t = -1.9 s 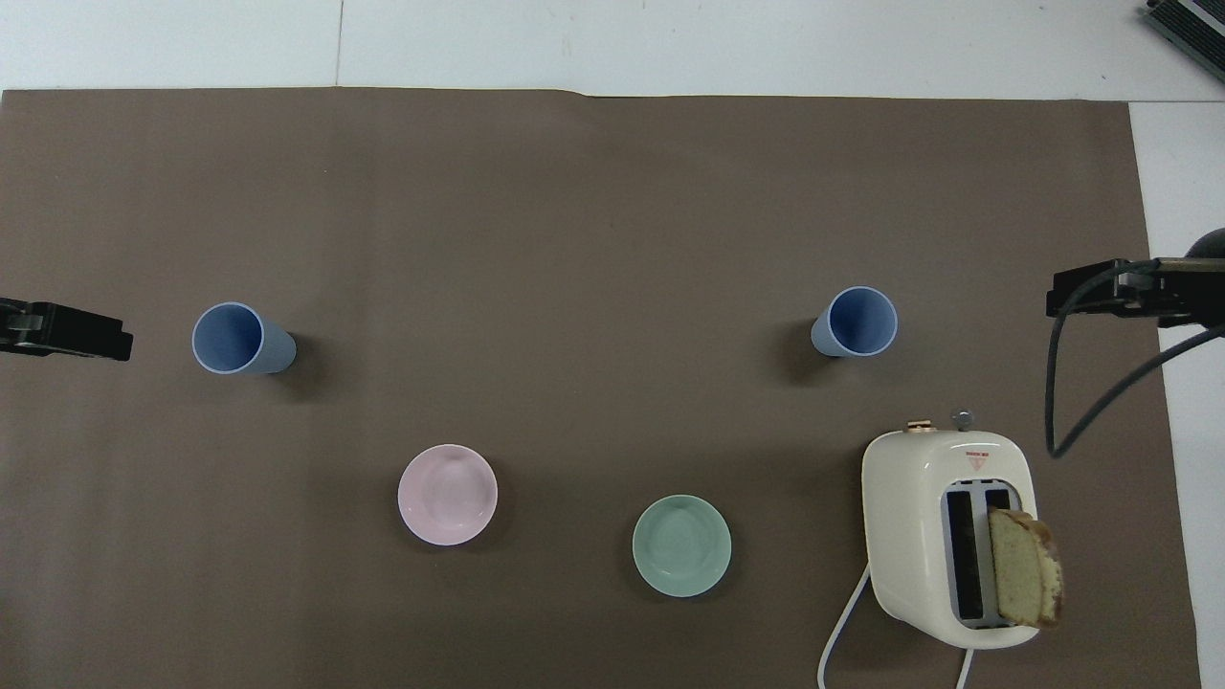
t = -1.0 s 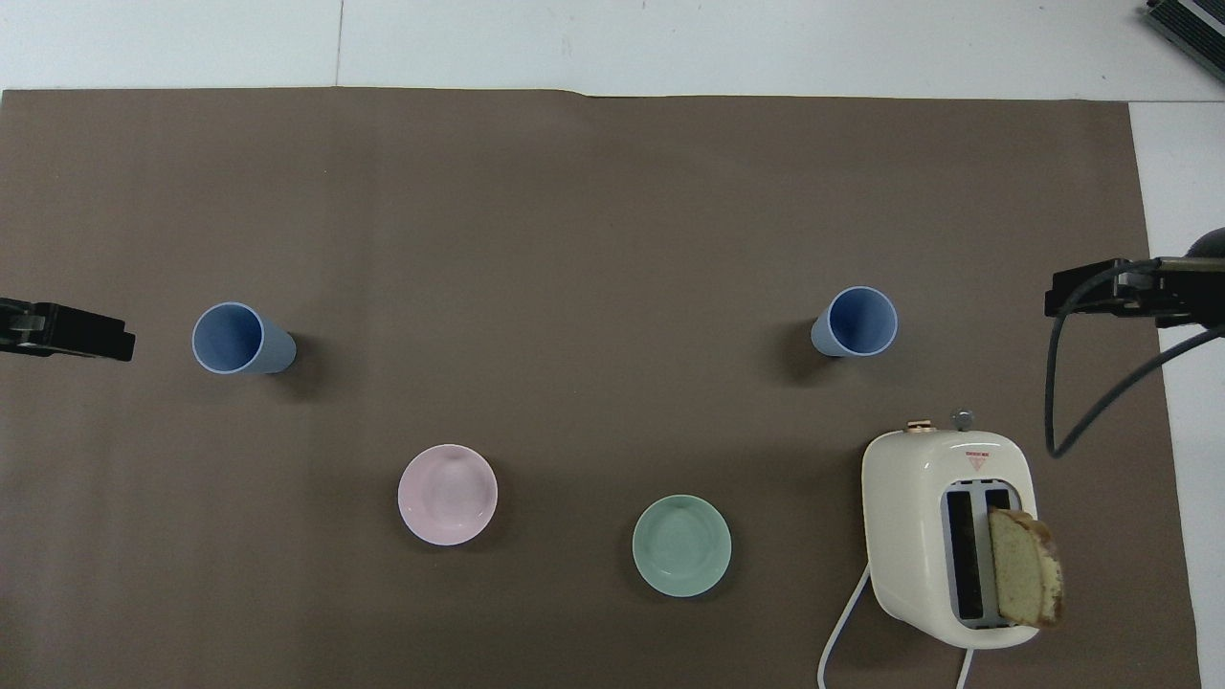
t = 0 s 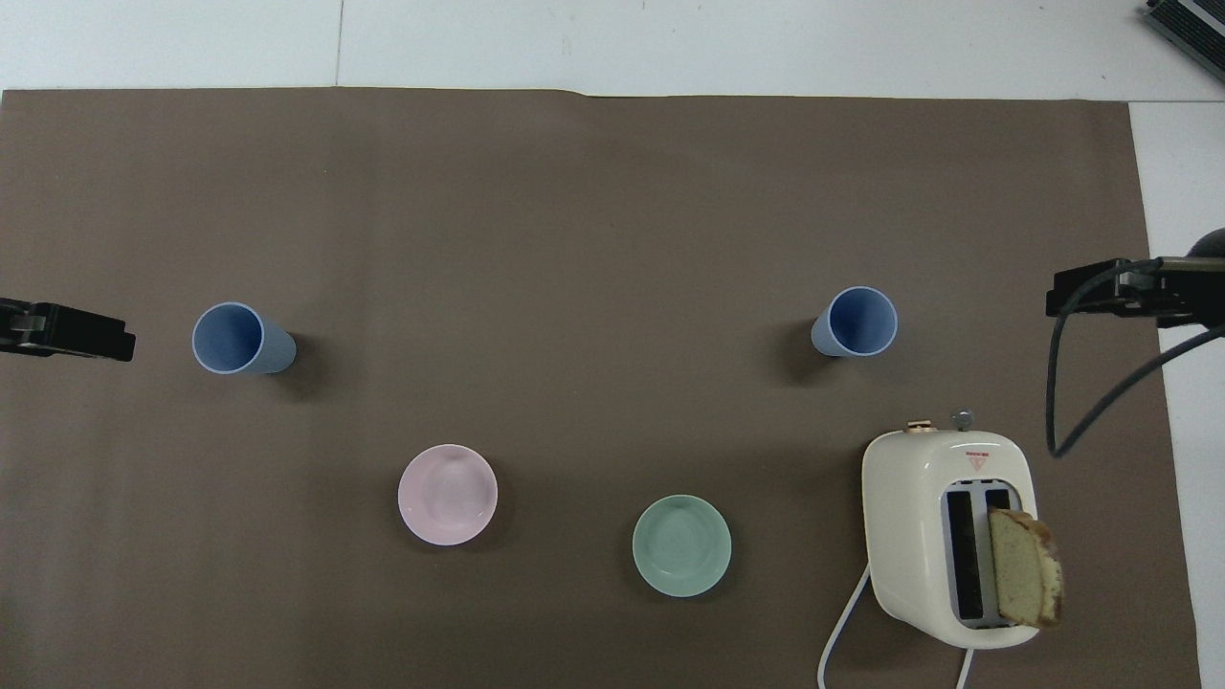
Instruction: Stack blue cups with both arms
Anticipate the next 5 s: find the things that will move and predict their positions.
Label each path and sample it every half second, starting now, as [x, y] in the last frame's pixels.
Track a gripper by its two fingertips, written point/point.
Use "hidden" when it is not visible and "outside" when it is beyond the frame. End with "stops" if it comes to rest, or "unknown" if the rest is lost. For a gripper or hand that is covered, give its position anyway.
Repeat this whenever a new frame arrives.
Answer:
blue cup: [241, 339] [241, 339] [241, 339] [241, 339] [241, 339] [241, 339] [241, 339] [241, 334] [237, 305] [270, 282] [398, 285]
robot's left gripper: [120, 346]/[8, 339] [120, 346]/[8, 340] [120, 346]/[8, 340] [120, 345]/[8, 339] [124, 326]/[26, 330] [176, 311]/[94, 325] [225, 327]/[152, 344] [216, 337]/[188, 343] [194, 311]/[190, 312] [269, 282]/[265, 284] [451, 304]/[447, 306]

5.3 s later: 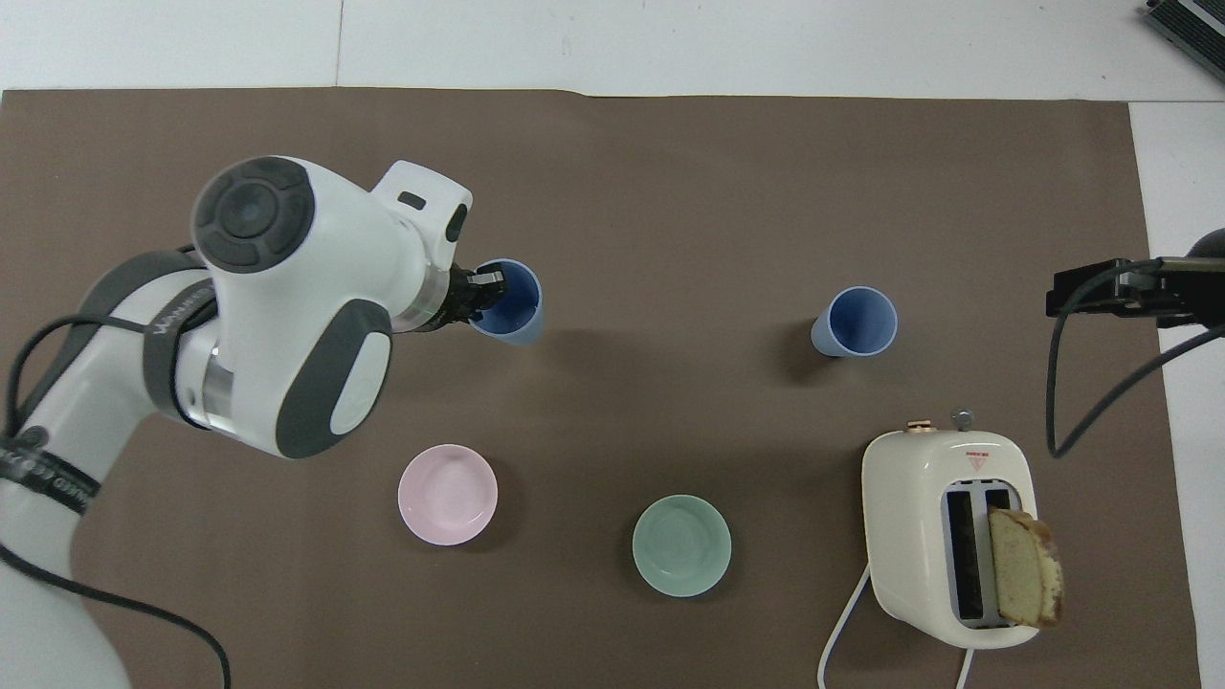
blue cup: [505, 302] [567, 322] stops
robot's left gripper: [515, 319]/[511, 321] [538, 328]/[534, 329] [543, 324]/[535, 327] [532, 300]/[478, 313] [391, 283]/[305, 286] [279, 302]/[177, 300] [194, 307]/[81, 306] [157, 330]/[48, 321] [158, 339]/[49, 330] [115, 337]/outside [121, 350]/[6, 342]
robot's right gripper: [1159, 313]/[1055, 303] [1159, 313]/[1054, 304] [1159, 313]/[1054, 304] [1157, 314]/[1052, 304] [1095, 310]/[1001, 308] [981, 292]/[903, 293] [942, 297]/[870, 298] [933, 311]/[863, 312] [925, 312]/[859, 313] [886, 315]/[872, 316] [878, 312]/[874, 312]

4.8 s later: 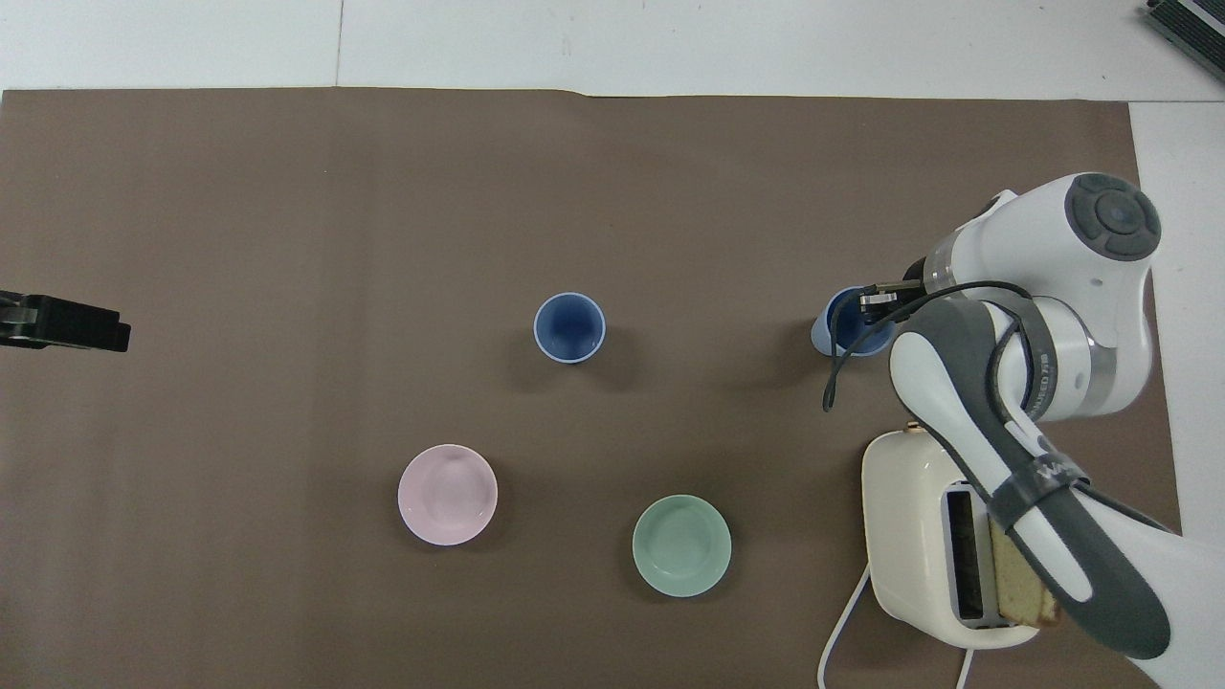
blue cup: [856, 322] [846, 315] [821, 281] [670, 267] [602, 283] [571, 286] [565, 293] [565, 300] [565, 307] [565, 314] [568, 323]
robot's right gripper: [881, 315]/[877, 316] [886, 299]/[882, 299] [809, 277]/[806, 277] [713, 270]/[709, 270] [648, 288]/[644, 287] [615, 291]/[611, 291] [608, 296]/[604, 296] [609, 300]/[605, 300] [608, 304]/[605, 304] [607, 311]/[603, 311] [621, 317]/[590, 315]

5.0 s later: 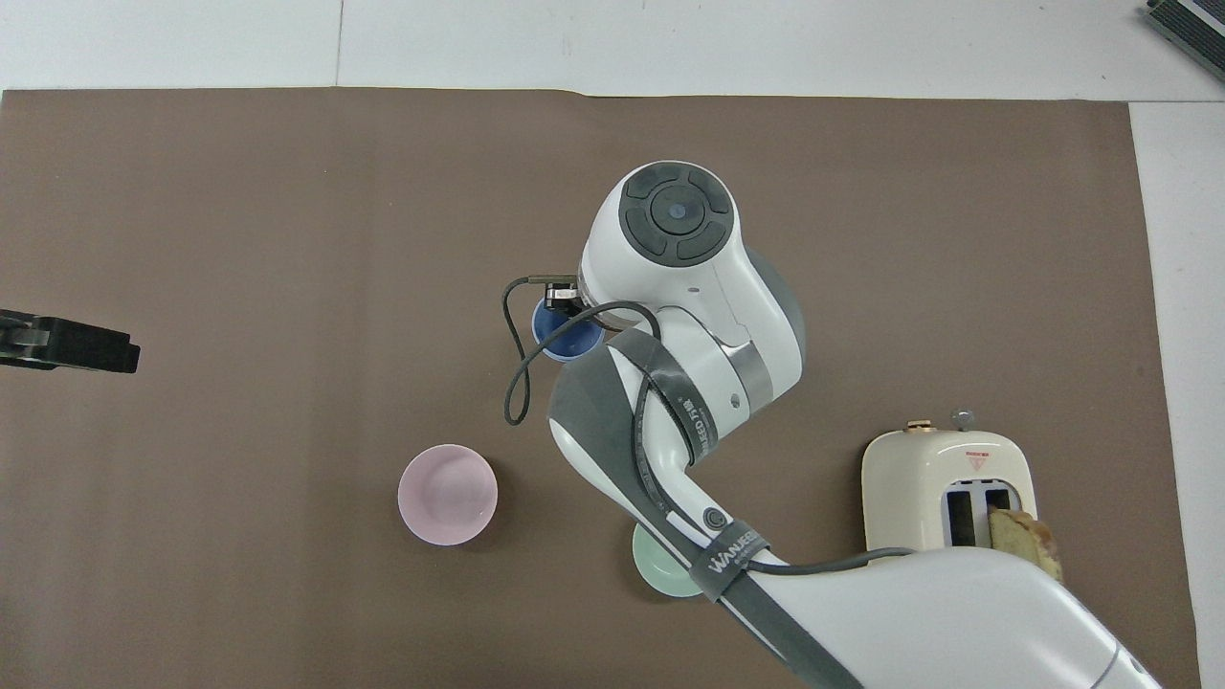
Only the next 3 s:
robot's right gripper: [622, 317]/[589, 315] [660, 304]/[588, 297] [804, 266]/[721, 259] [931, 250]/[840, 248] [1026, 256]/[923, 257] [1084, 274]/[974, 279] [1187, 270]/[1073, 272]

